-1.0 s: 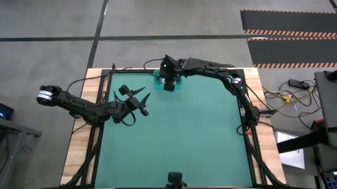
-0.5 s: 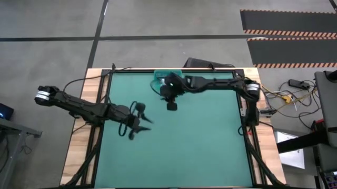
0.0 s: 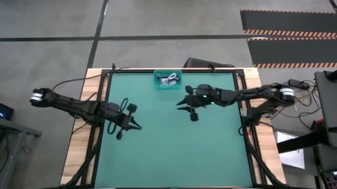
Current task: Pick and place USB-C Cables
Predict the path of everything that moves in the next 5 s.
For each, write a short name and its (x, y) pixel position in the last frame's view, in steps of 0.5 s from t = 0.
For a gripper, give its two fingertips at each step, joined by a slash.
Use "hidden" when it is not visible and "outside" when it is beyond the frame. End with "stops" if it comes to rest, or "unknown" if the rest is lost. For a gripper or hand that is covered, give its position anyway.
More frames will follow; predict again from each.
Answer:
robot's left gripper: (142, 128)/(142, 129) (135, 124)/(135, 124) (129, 121)/(129, 121) (129, 122)/(129, 122) stops
robot's right gripper: (176, 108)/(176, 106) (194, 105)/(194, 103) (206, 101)/(206, 98) (211, 100)/(211, 97) (215, 101)/(216, 99) (216, 104)/(216, 101) (215, 104)/(215, 101) (213, 99)/(214, 97) (212, 105)/(213, 102) (212, 103)/(213, 100) (212, 102)/(213, 99)

